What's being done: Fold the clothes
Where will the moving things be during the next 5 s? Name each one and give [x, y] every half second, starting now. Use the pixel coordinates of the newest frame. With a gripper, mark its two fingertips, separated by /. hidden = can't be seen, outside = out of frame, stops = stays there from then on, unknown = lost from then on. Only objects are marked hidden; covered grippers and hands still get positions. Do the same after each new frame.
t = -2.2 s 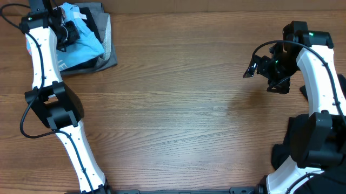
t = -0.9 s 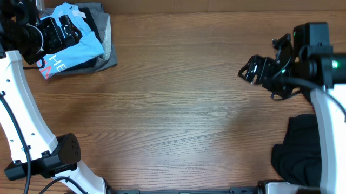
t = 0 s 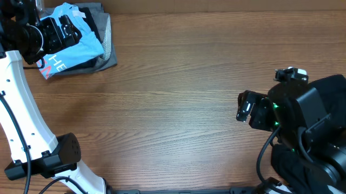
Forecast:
robot's right gripper: [240, 97]/[275, 104] [236, 99]/[270, 106] [237, 98]/[271, 105] [233, 97]/[268, 104] [243, 88]/[275, 98] [250, 105]/[273, 113] [246, 107]/[266, 111] [244, 109]/[268, 108] [247, 109]/[271, 109] stops

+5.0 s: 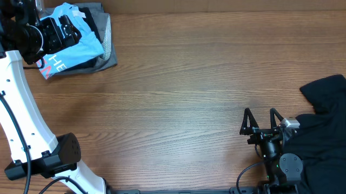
robot's left gripper: [52, 48]/[81, 35] [51, 49]/[80, 35] [64, 70]/[99, 60] [71, 121]/[105, 114] [77, 115]/[109, 111] [83, 110]/[113, 109] [83, 107]/[112, 106] [91, 110]/[118, 108] [98, 115]/[125, 114] stops

